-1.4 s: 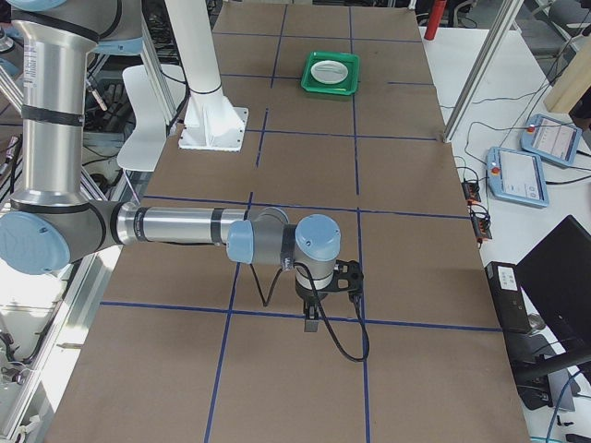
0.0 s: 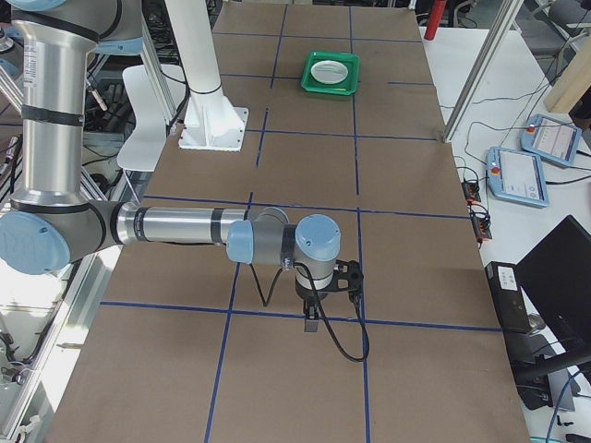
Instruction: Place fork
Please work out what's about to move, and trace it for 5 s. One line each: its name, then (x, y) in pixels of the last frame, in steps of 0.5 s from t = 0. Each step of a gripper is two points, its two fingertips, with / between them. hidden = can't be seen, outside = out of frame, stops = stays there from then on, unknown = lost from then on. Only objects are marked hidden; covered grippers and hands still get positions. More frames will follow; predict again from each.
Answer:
small pale plastic fork: (328, 70) (328, 70) (328, 70) (328, 70) (328, 70) (328, 70) (328, 70) (328, 69) (328, 67) (329, 66) (333, 57)
right gripper: outside (331, 38)/(331, 36) (330, 52)/(330, 50) (328, 69)/(328, 66) (327, 70)/(327, 68) (326, 71)/(326, 69) (325, 72)/(325, 70) (326, 70)/(326, 68) (326, 68)/(326, 67) (327, 66)/(327, 65) (332, 57)/(332, 56)

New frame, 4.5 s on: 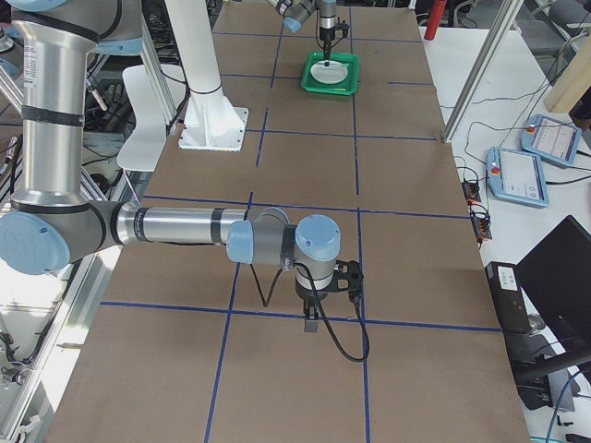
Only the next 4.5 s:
right gripper: (327, 66)/(327, 65) (333, 56)/(333, 55) (332, 56)/(332, 54) (331, 57)/(331, 54) (330, 56)/(330, 53) (331, 49)/(331, 47) outside outside outside outside

